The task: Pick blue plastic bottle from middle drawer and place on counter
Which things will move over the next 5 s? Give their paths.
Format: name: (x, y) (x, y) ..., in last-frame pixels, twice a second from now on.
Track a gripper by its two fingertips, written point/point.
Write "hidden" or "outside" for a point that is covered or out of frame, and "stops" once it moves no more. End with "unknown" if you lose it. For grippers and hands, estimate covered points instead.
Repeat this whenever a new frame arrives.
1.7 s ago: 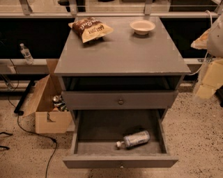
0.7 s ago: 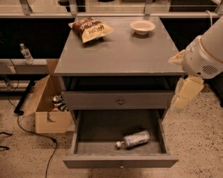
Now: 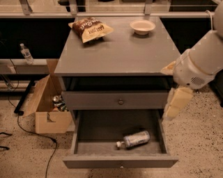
robot gripper with yellow fingers: (161, 72)/(167, 119) (147, 89)/(155, 132) (142, 95)/(151, 136) (144, 98)/(153, 138) (149, 106)/(159, 144) (149, 109)/(157, 145) (149, 112)/(155, 146) (148, 115)/(153, 147) (142, 115)/(149, 147) (137, 116)/(144, 147) (136, 117)/(141, 146)

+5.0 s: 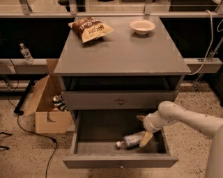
clear plastic bottle with blue label: (134, 140) (134, 140) (134, 140) (134, 139) (135, 139) (140, 137) (152, 130) (154, 126) (162, 113) (169, 102) (176, 92)
robot gripper with yellow fingers: (136, 117)/(141, 146) (136, 119)/(140, 148) (135, 123)/(139, 148) (135, 127)/(138, 146) (138, 130)/(139, 145) (144, 129)/(145, 143) (156, 122)/(158, 137) (159, 117)/(160, 133) (167, 104)/(169, 121) (175, 93)/(177, 111) (183, 82)/(184, 101)

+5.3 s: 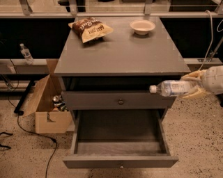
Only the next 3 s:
clear plastic bottle with blue label: (174, 88) (171, 72) (164, 59) (156, 51) (149, 47) (144, 45) (142, 42)
robot gripper with yellow fingers: (181, 78)/(182, 97) (178, 62)/(178, 82) (171, 50)/(170, 68) (163, 42)/(160, 59) (155, 39)/(151, 54) (150, 37)/(146, 51) (148, 35)/(145, 48)

